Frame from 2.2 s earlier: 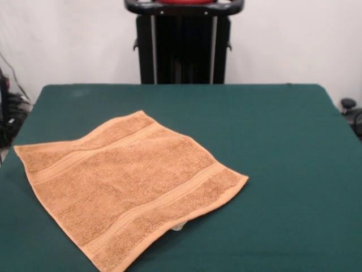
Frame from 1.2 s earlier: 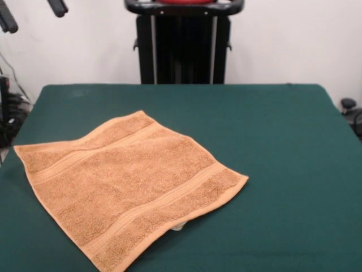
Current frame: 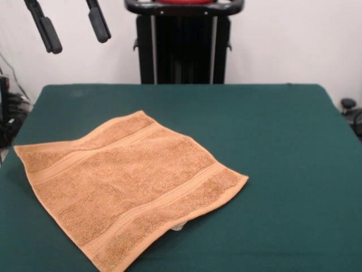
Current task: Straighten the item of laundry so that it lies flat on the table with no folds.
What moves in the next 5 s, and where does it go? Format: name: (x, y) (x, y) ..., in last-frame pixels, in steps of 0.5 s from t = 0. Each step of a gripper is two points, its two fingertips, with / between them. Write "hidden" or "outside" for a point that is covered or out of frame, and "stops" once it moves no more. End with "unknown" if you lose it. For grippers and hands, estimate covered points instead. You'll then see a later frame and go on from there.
gripper: (99, 33)/(62, 41) (94, 19)/(55, 25) outside outside outside outside outside outside outside (60, 20)/(21, 13) (88, 28)/(52, 24)

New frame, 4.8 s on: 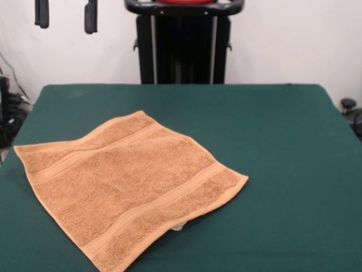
gripper: (85, 28)/(49, 23) (89, 30)/(53, 28) (113, 48)/(81, 50) (172, 51)/(150, 61) (150, 53)/(129, 64) (124, 64)/(103, 73) (137, 76)/(118, 88) (149, 81)/(130, 94) (142, 89)/(137, 92) (136, 94)/(136, 94) (127, 102)/(127, 102)

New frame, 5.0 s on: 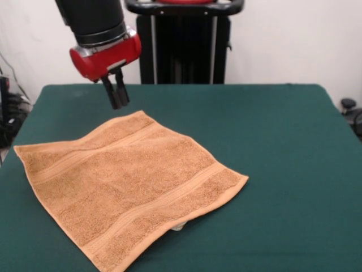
gripper: (127, 102)/(127, 102) (108, 109)/(108, 109) (120, 115)/(120, 115) (130, 118)/(130, 118) (135, 119)/(135, 119) (146, 112)/(146, 112) (141, 113)/(141, 113) (136, 116)/(136, 116) (141, 121)/(141, 121) (148, 126)/(148, 126) (140, 133)/(140, 133)

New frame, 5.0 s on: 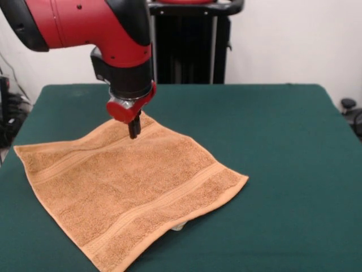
gripper: (140, 133)/(140, 133) (127, 133)/(127, 133) (121, 123)/(121, 123) (115, 124)/(115, 124) (116, 128)/(116, 128) (123, 124)/(123, 124) (126, 125)/(126, 125) (138, 131)/(138, 131) (142, 134)/(142, 134) (141, 133)/(141, 133) (135, 127)/(135, 127)

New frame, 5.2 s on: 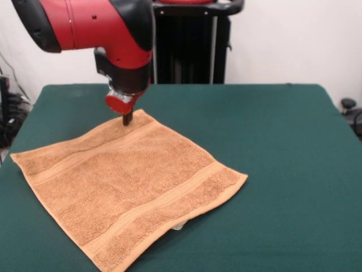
gripper: (132, 120)/(132, 120) (128, 102)/(128, 102) (145, 99)/(145, 99) (146, 108)/(146, 108) (142, 113)/(142, 113) (138, 116)/(138, 116) (142, 121)/(142, 121) (142, 121)/(142, 121) (141, 121)/(141, 121) (139, 117)/(139, 117) (145, 101)/(145, 101)

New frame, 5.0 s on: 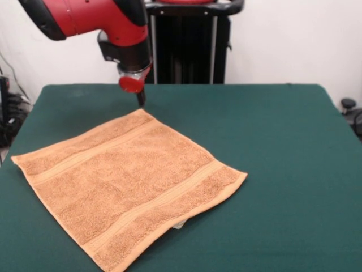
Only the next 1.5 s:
gripper: (144, 103)/(144, 103) (151, 90)/(151, 90) (151, 82)/(151, 82) (150, 71)/(150, 71)

